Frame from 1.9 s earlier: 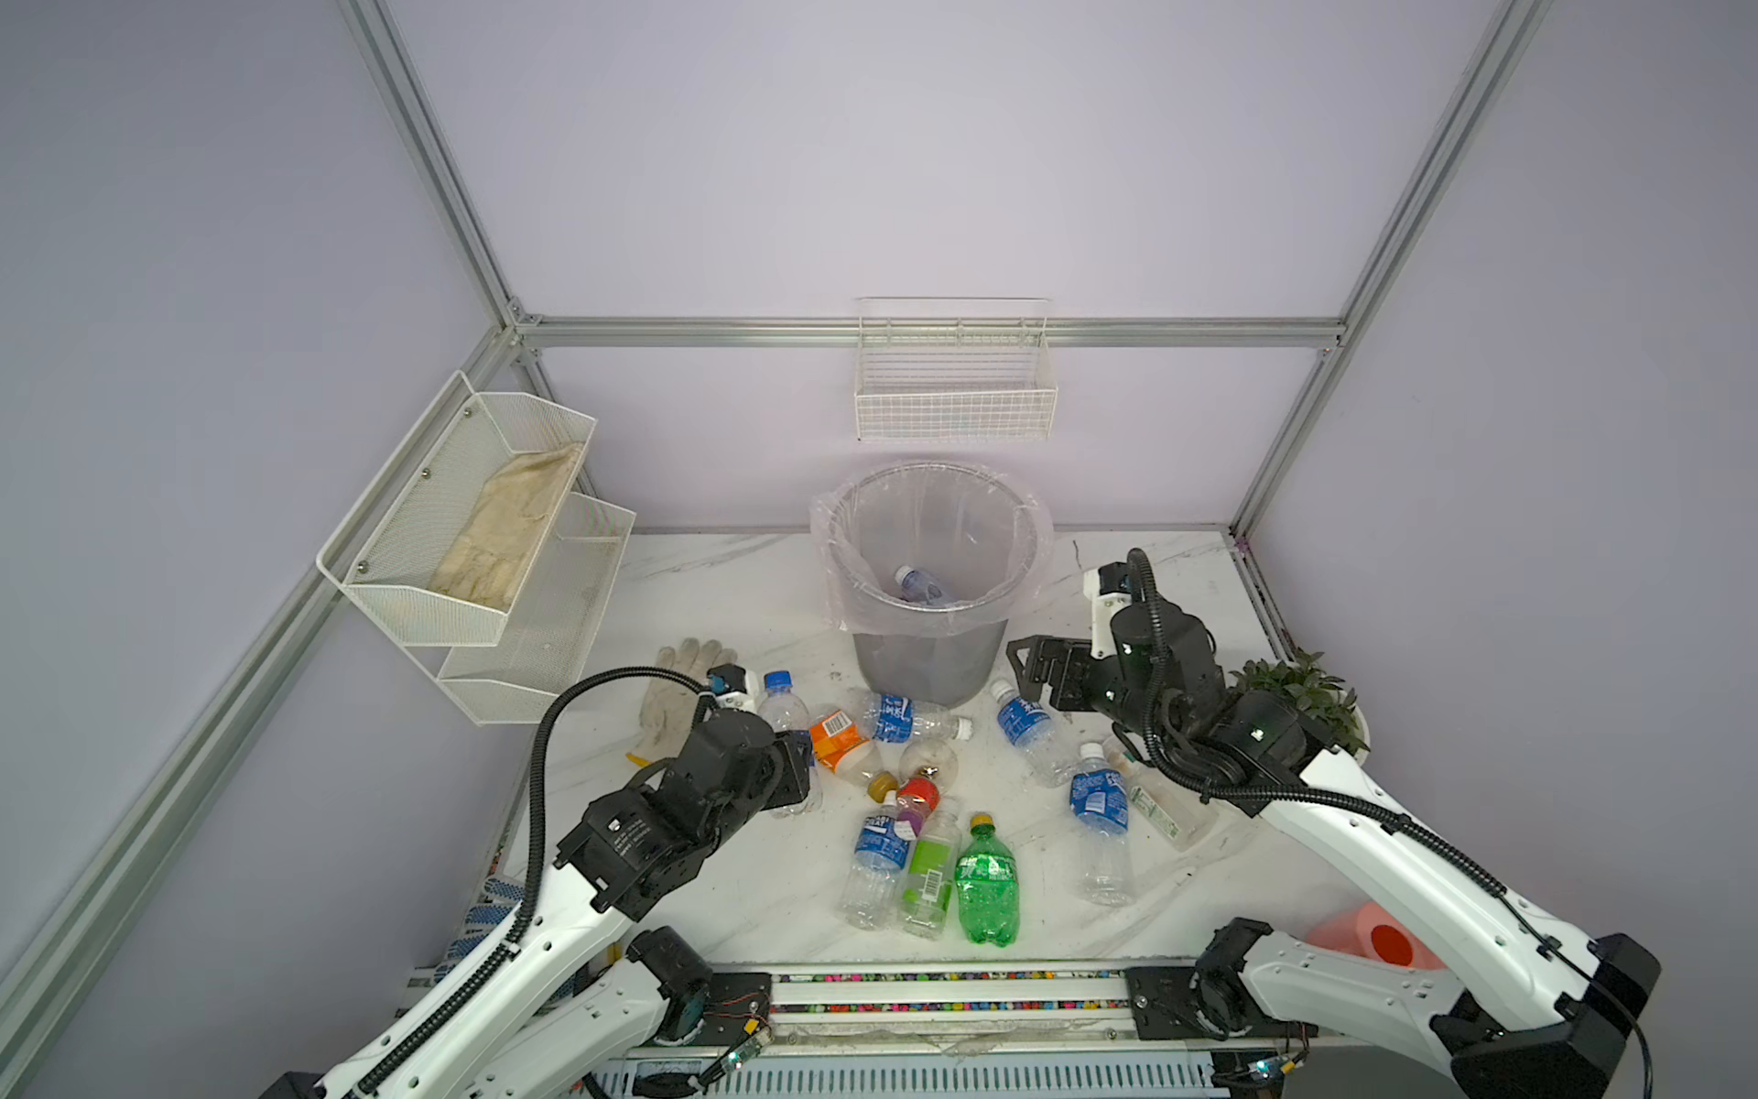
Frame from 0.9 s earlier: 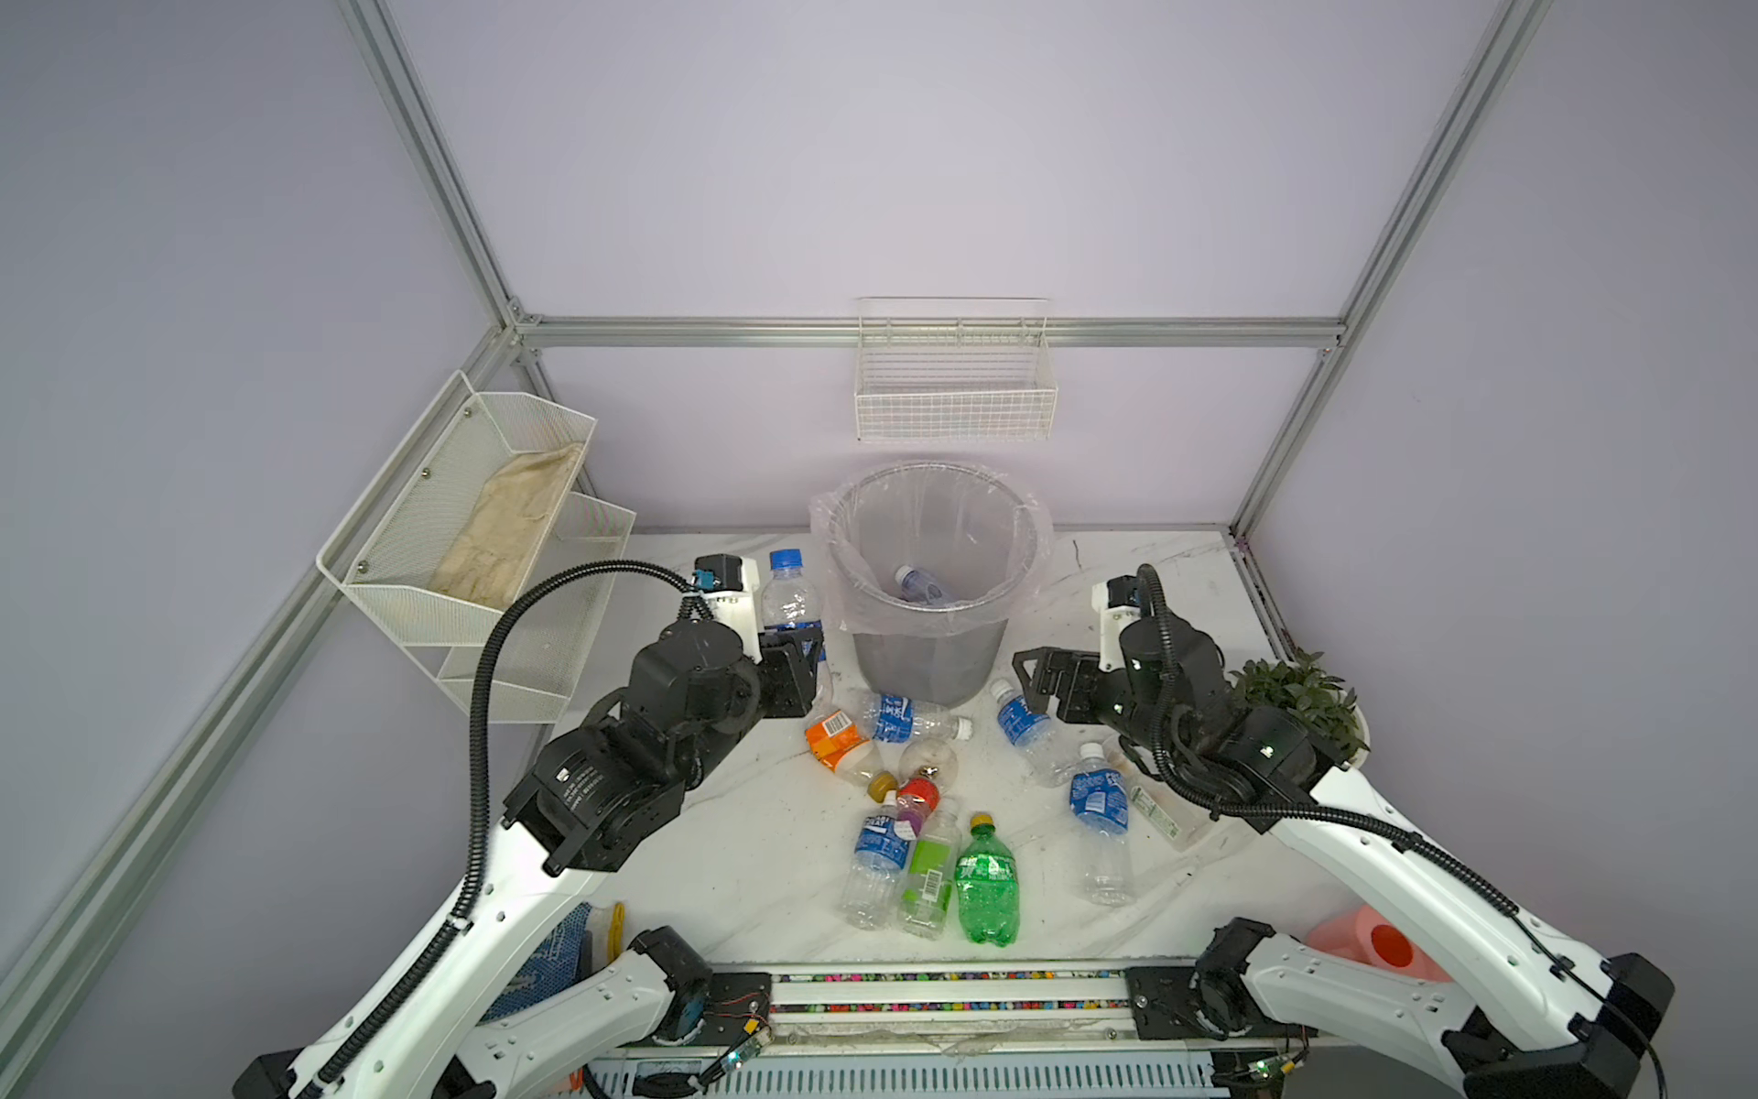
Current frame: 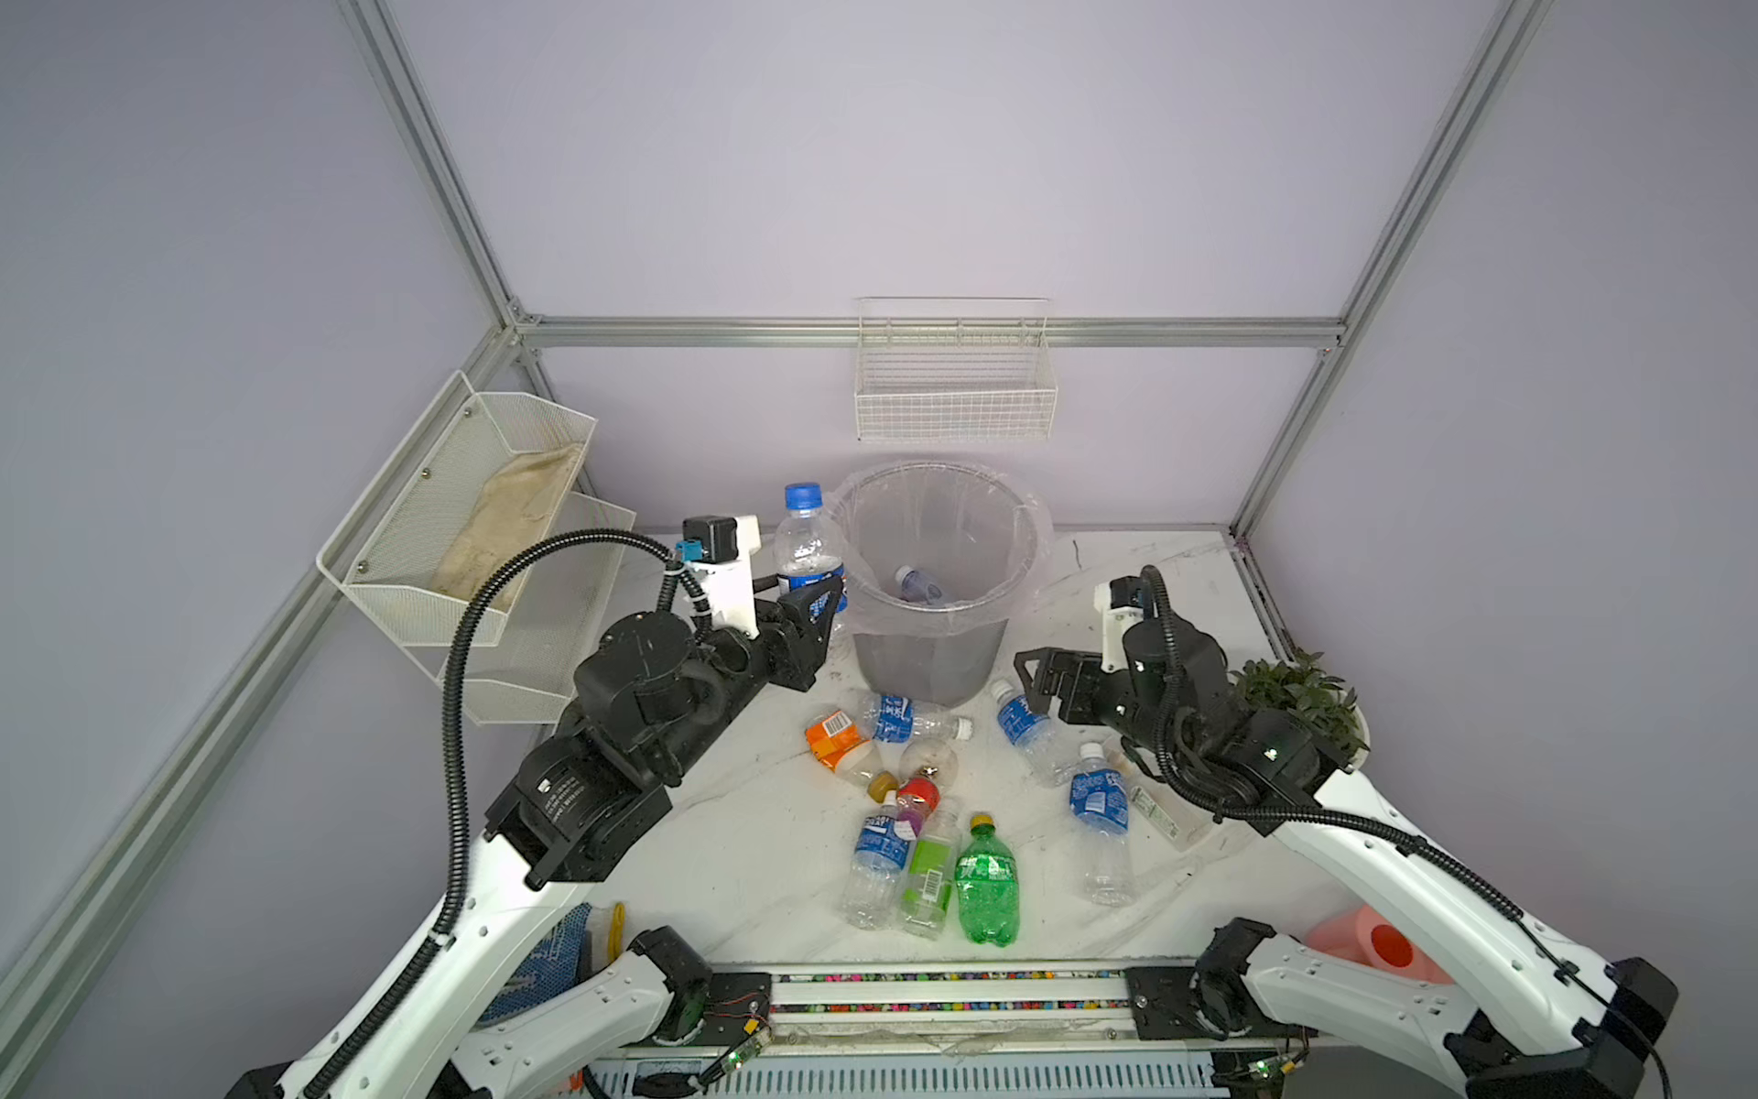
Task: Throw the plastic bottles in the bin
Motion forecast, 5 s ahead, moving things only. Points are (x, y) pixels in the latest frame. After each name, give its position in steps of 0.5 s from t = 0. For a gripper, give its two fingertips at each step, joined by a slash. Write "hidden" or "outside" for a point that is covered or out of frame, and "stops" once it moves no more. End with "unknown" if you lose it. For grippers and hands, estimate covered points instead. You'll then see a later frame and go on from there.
clear bottle with blue cap: (810, 571) (827, 563) (898, 525) (909, 585) stops
robot's left gripper: (802, 574)/(838, 580) (821, 568)/(856, 575) (879, 529)/(919, 536) (853, 500)/(936, 507) (797, 562)/(880, 567) (780, 634)/(858, 635) (775, 669)/(849, 666) (771, 695)/(844, 689) (770, 709)/(841, 700) stops
robot's right gripper: (1017, 658)/(1082, 665) (1017, 658)/(1082, 665) (1024, 657)/(1089, 665) (1036, 661)/(1101, 670) (1024, 671)/(1090, 679) (1017, 696)/(1082, 702) (1009, 717)/(1073, 722) (1005, 728)/(1072, 733) stops

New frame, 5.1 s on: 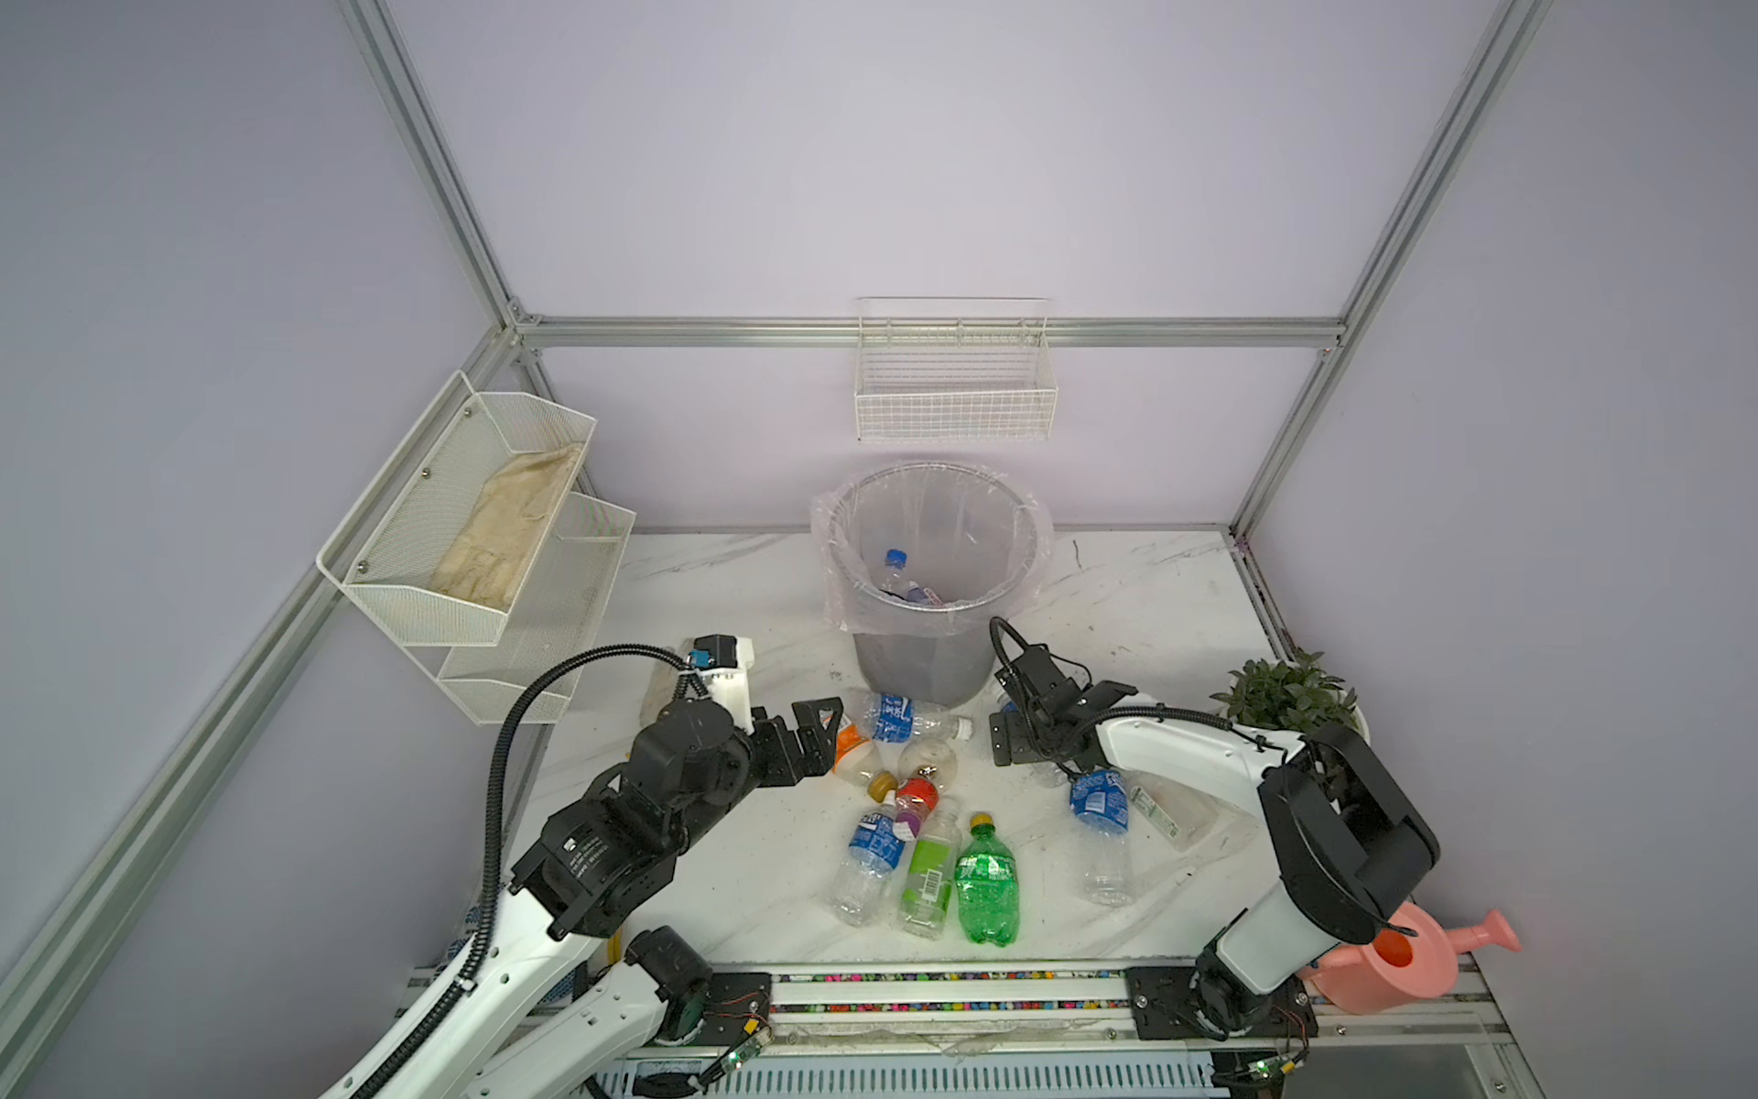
blue-label bottle with white cap: (1030, 734) (1030, 735) (1032, 726) (1048, 697) (1079, 662) (1110, 626) (1131, 617) (1181, 602) (1210, 588) (1196, 572) (1095, 503)
robot's left gripper: (768, 712)/(839, 704) (769, 716)/(840, 708) (770, 717)/(841, 709) (770, 718)/(841, 709) (771, 724)/(841, 715) (775, 735)/(845, 726) (793, 745)/(864, 739) (809, 747)/(881, 743) (827, 761)/(898, 761) stops
robot's right gripper: (1003, 738)/(1068, 733) (1003, 743)/(1054, 739) (1017, 738)/(1047, 737) (1030, 705)/(1061, 706) (1054, 661)/(1086, 664) (1082, 639)/(1112, 642) (1100, 628)/(1128, 629) (1148, 614)/(1171, 610) (1173, 602)/(1194, 597) (1154, 583)/(1177, 578) (1093, 539)/(1118, 536)

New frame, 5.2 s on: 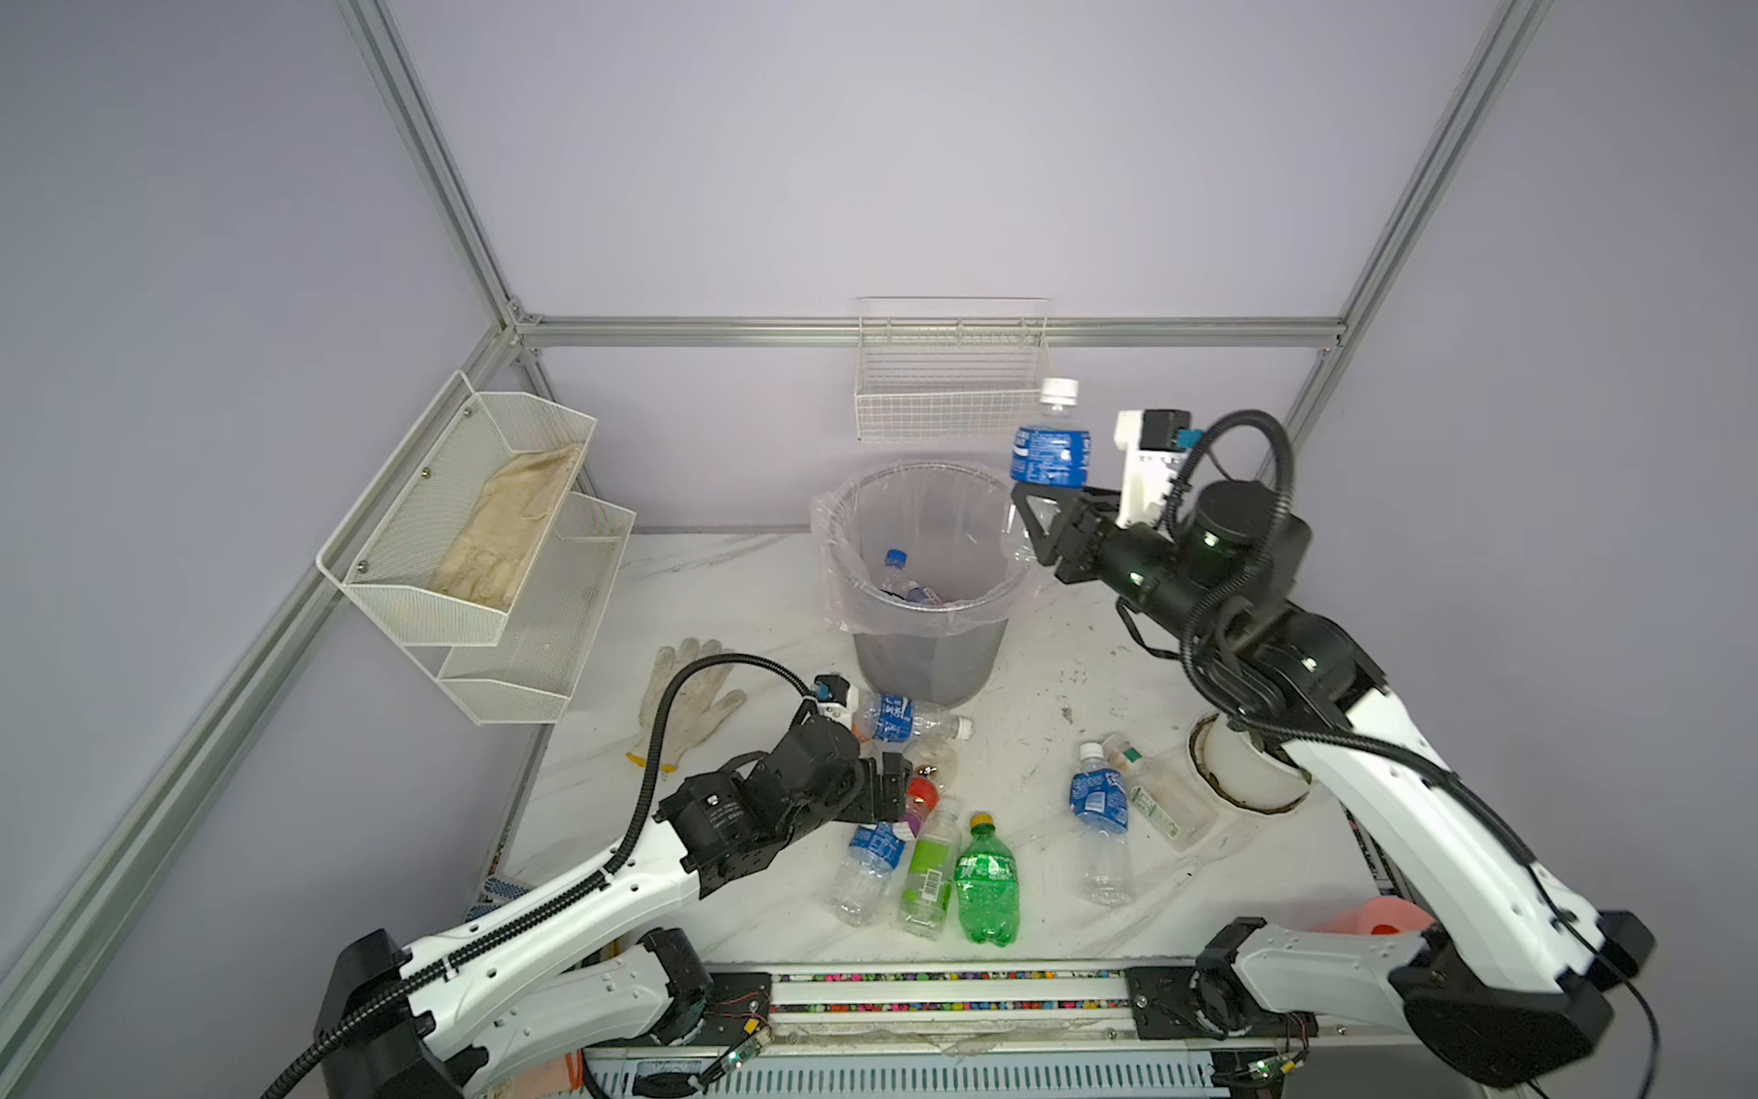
blue-label bottle with white cap: (1047, 470) (962, 554) (932, 590) stops
blue-label bottle with white cap: (871, 860) (871, 860) (871, 860) (871, 860) (871, 860) (871, 860) (870, 859) (869, 856) (867, 853) (864, 842) (862, 820)
robot's left gripper: (838, 765)/(910, 769) (831, 764)/(904, 768) (837, 770)/(910, 777) (846, 792)/(919, 803) (844, 825)/(916, 835) (842, 841)/(911, 851) (838, 852)/(903, 862) (840, 861)/(893, 870) (851, 859)/(885, 865) (835, 859)/(868, 867) (838, 834)/(873, 841)
robot's right gripper: (1010, 490)/(1044, 489) (954, 514)/(1021, 515) (986, 523)/(1052, 523) (1005, 544)/(1072, 543) (1010, 571)/(1076, 570) (1012, 578)/(1078, 577) (1015, 582)/(1081, 581) (1015, 588)/(1080, 588) (1018, 588)/(1084, 588) (1020, 593)/(1085, 594) (1024, 602)/(1089, 603)

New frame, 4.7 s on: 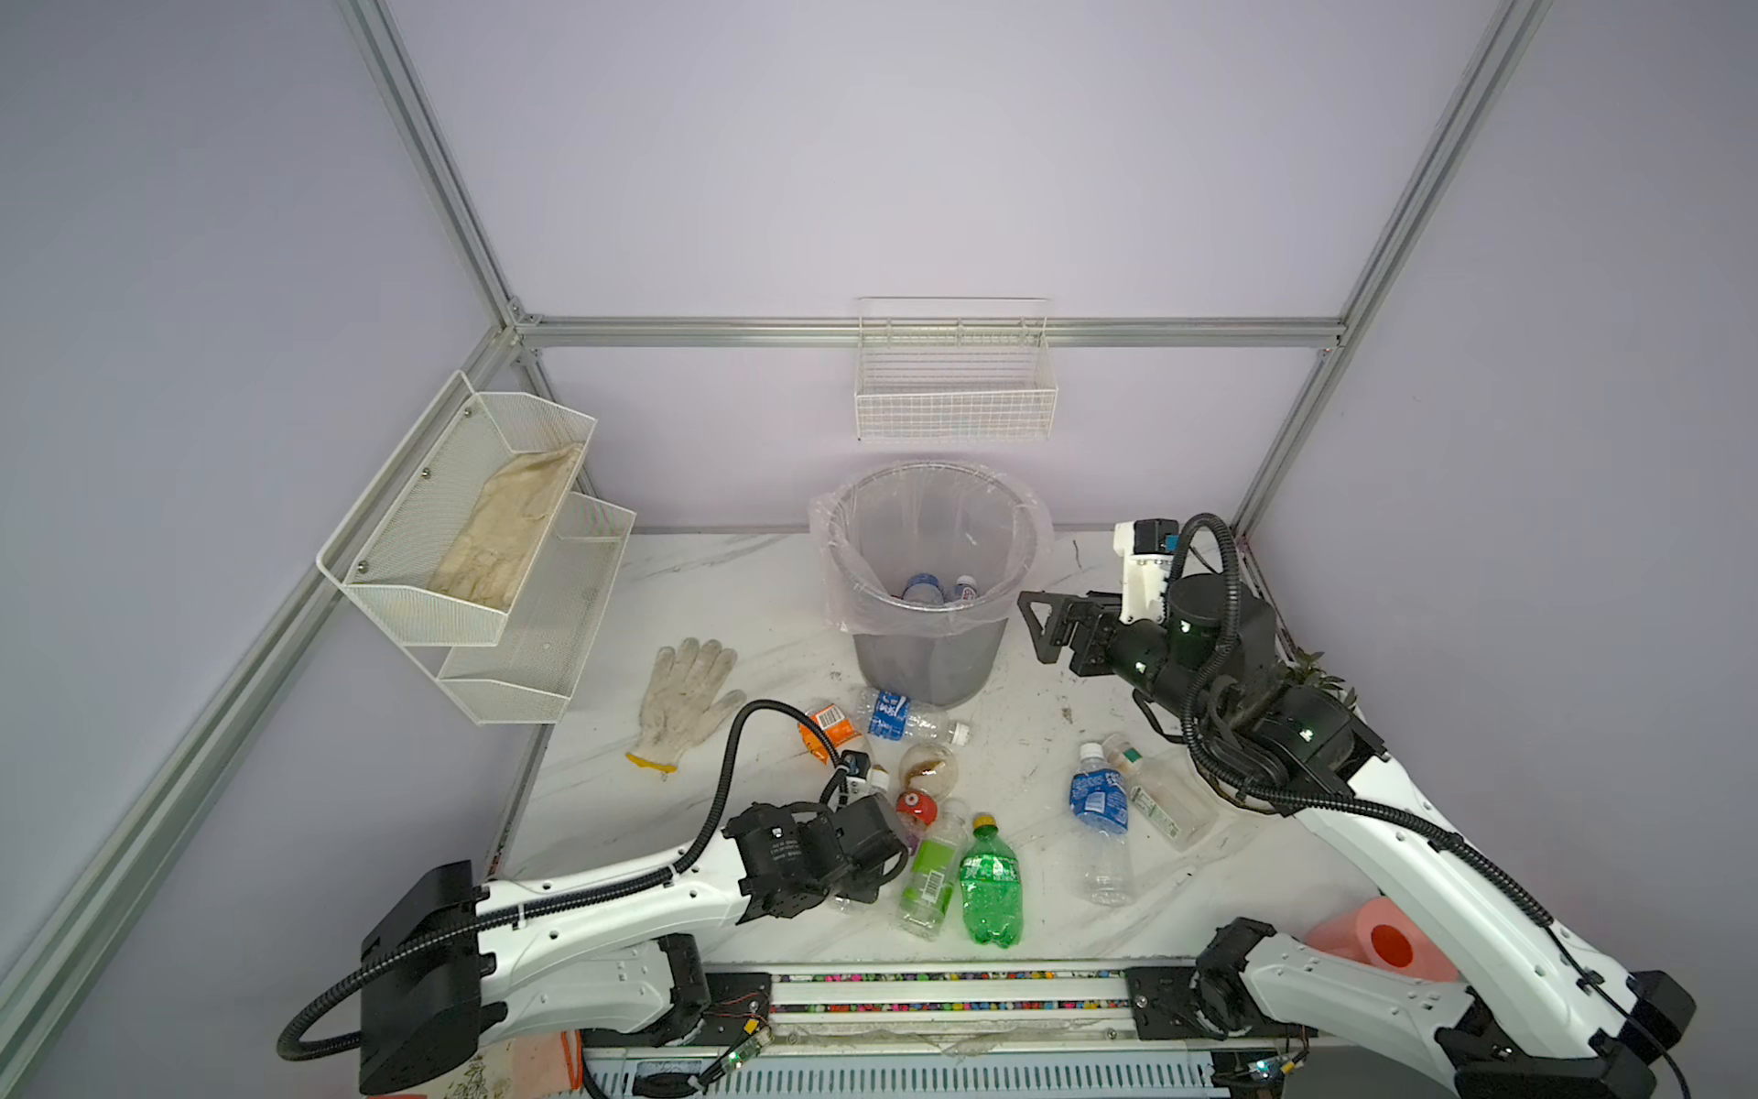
blue-label bottle with white cap: (862, 835) (862, 811) (867, 767) (868, 714) (868, 646) (876, 591) (900, 549) (925, 492) (947, 531) (958, 571) (962, 569)
robot's left gripper: (840, 848)/(873, 856) (839, 821)/(873, 827) (841, 770)/(877, 779) (836, 724)/(874, 734) (844, 641)/(886, 656) (854, 588)/(898, 607) (877, 548)/(921, 567) (888, 476)/(929, 488) (906, 499)/(990, 526) (829, 508)/(921, 534) (812, 589)/(893, 610)
robot's right gripper: (1022, 597)/(1087, 598) (1027, 604)/(1091, 606) (1028, 615)/(1091, 618) (1032, 638)/(1093, 643) (1032, 645)/(1091, 652) (1037, 648)/(1096, 656) (1035, 653)/(1095, 661) (1036, 656)/(1095, 663) (1046, 659)/(1107, 667) (1051, 663)/(1117, 680) (1056, 703)/(1126, 726)

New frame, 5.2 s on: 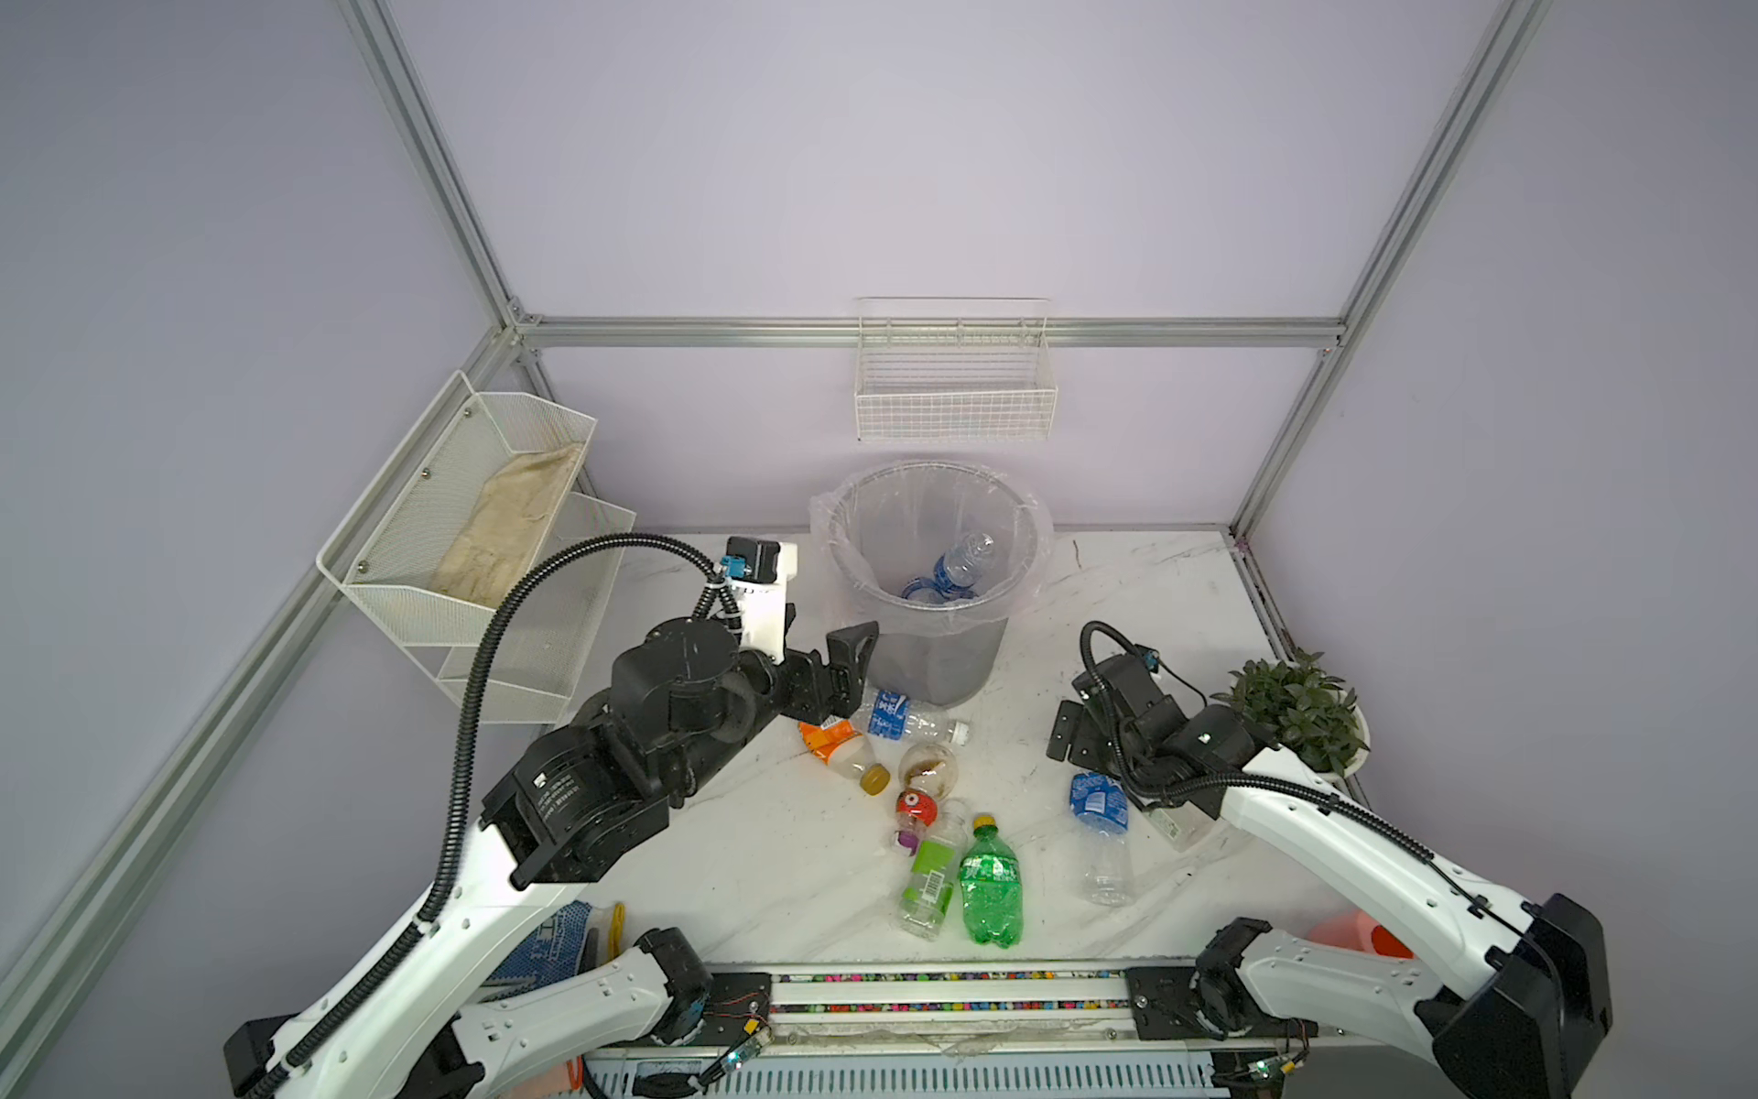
large blue-label bottle with white cap: (1102, 824) (1102, 824) (1102, 824) (1092, 824) (1085, 824) (1055, 816) (1052, 818) (1049, 820) (1047, 822) (1039, 797) (1033, 764)
robot's left gripper: (798, 611)/(876, 629) (790, 666)/(859, 677) (787, 689)/(852, 695) (779, 701)/(841, 704) (773, 708)/(832, 710) (771, 727)/(829, 726) (767, 735)/(825, 734) (765, 738)/(822, 736) stops
robot's right gripper: (1058, 730)/(1129, 754) (1068, 772)/(1138, 801) (1070, 800)/(1138, 829) (1068, 802)/(1122, 826) (1060, 798)/(1111, 821) (1066, 761)/(1069, 762) (1027, 773)/(1090, 788) (1024, 814)/(1095, 821) (1019, 819)/(1074, 825) (1013, 813)/(1064, 819) (1000, 763)/(1047, 770)

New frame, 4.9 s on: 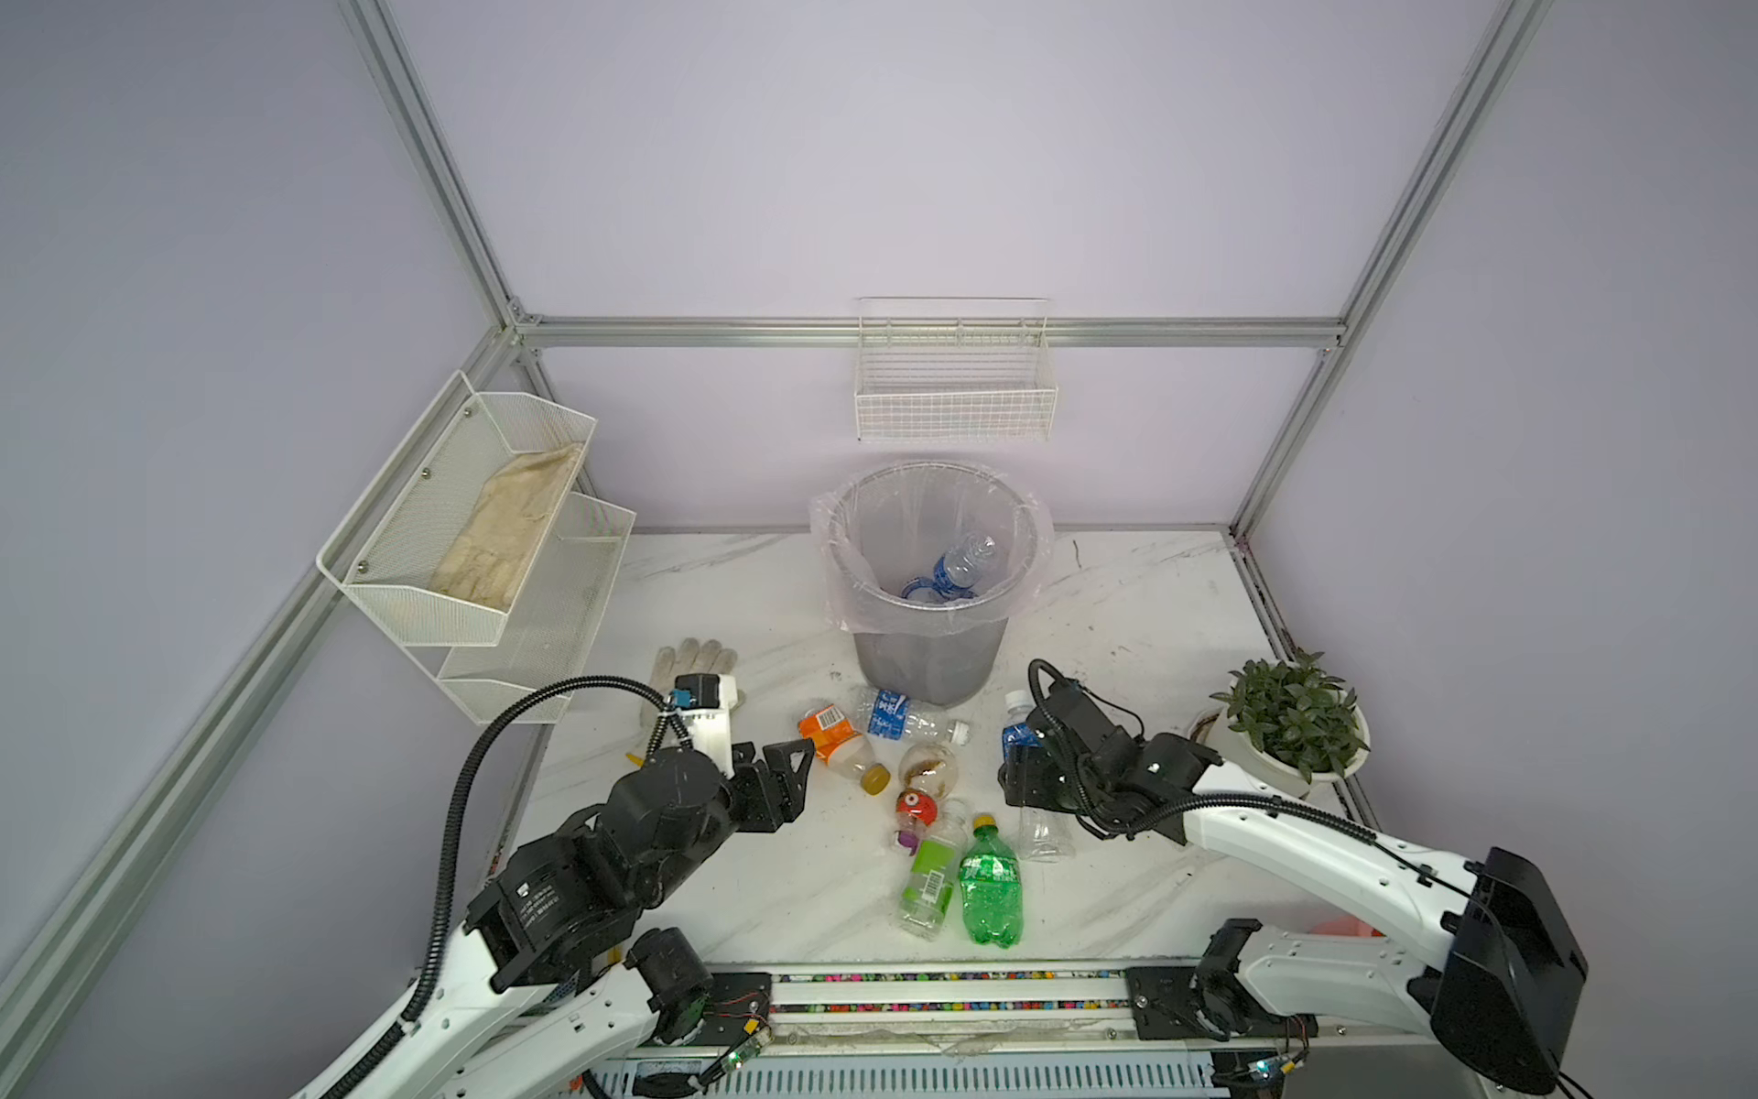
large blue-label bottle with white cap: (1033, 778) (1039, 713) (1065, 630) (1124, 570) (1198, 560) (1189, 551) (1128, 527) (1033, 542) (931, 567) (889, 576) (887, 574)
robot's left gripper: (759, 747)/(814, 745) (761, 752)/(816, 749) (770, 755)/(825, 752) (778, 755)/(833, 753) (782, 753)/(835, 750) (783, 756)/(837, 753) (784, 761)/(838, 759) (785, 766)/(837, 764) (798, 776)/(852, 776) (828, 791)/(892, 796) (875, 827)/(938, 841)
robot's right gripper: (1001, 775)/(1049, 782) (1003, 710)/(1048, 718) (1004, 620)/(1046, 623) (1066, 559)/(1106, 560) (1144, 554)/(1177, 553) (1140, 549)/(1173, 548) (1075, 528)/(1114, 528) (958, 447)/(1003, 450) (927, 483)/(999, 485) (976, 480)/(1049, 484) (1004, 491)/(1075, 498)

